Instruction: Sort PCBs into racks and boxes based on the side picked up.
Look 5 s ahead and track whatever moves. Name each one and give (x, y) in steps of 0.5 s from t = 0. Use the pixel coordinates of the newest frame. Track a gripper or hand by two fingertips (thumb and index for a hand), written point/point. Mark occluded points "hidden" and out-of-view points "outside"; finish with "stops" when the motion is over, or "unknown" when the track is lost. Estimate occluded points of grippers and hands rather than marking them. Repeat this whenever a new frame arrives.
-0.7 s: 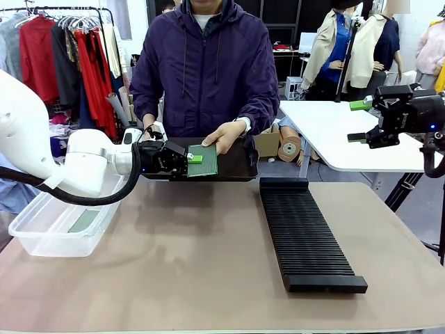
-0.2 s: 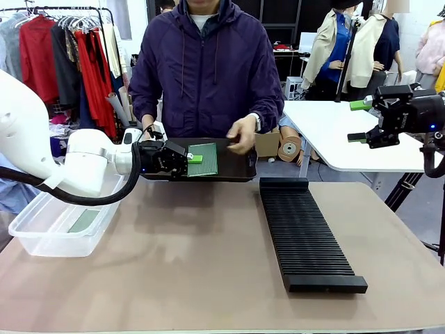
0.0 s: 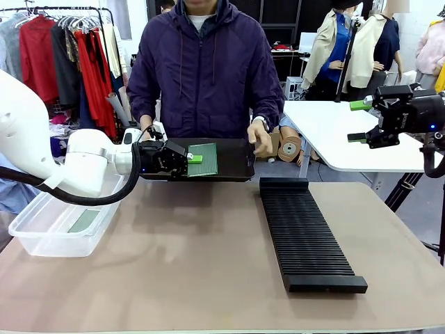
green circuit board: (202, 160) (202, 160) (201, 158) (198, 153) (179, 149) (150, 147) (121, 150) (91, 153) (81, 160) (77, 176) (80, 191)
black tray: (195, 159) (194, 158) (194, 158) (195, 158) (199, 158) (203, 158) (204, 157) stops
hand on the left: (149, 151)/(142, 157) (148, 151)/(141, 157) (147, 151)/(140, 157) (147, 150)/(141, 157) (152, 151)/(145, 159) (157, 151)/(151, 160) (159, 151)/(153, 158) (160, 150)/(154, 156) stops
hand on the right: (252, 142)/(254, 154) (250, 147)/(248, 158) (250, 149)/(245, 160) (251, 149)/(247, 160) (256, 150)/(251, 161) (261, 151)/(256, 163) (262, 150)/(257, 161) stops
robot's left gripper: (203, 161)/(203, 161) (203, 161)/(203, 161) (203, 161)/(203, 161) (200, 159)/(200, 159) (184, 146)/(184, 147) (147, 144)/(147, 144) (118, 147)/(118, 148) (92, 153)/(91, 153) (82, 158)/(81, 159) (77, 178)/(77, 178) (81, 190)/(80, 191)

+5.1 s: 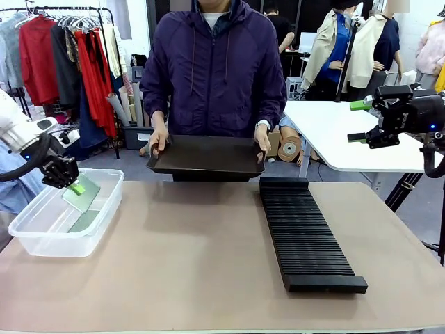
green circuit board: (81, 193) (84, 199) (86, 204) (89, 209) (86, 214) (86, 219) stops
robot's left gripper: (82, 193)/(81, 193) (86, 204)/(86, 204) (87, 209)/(87, 209) (91, 206)/(87, 209) (92, 201)/(78, 209) (94, 192)/(72, 203) (94, 187)/(71, 198) (98, 180)/(76, 192) (104, 144)/(89, 163) (91, 122)/(87, 148) (84, 113)/(84, 139)

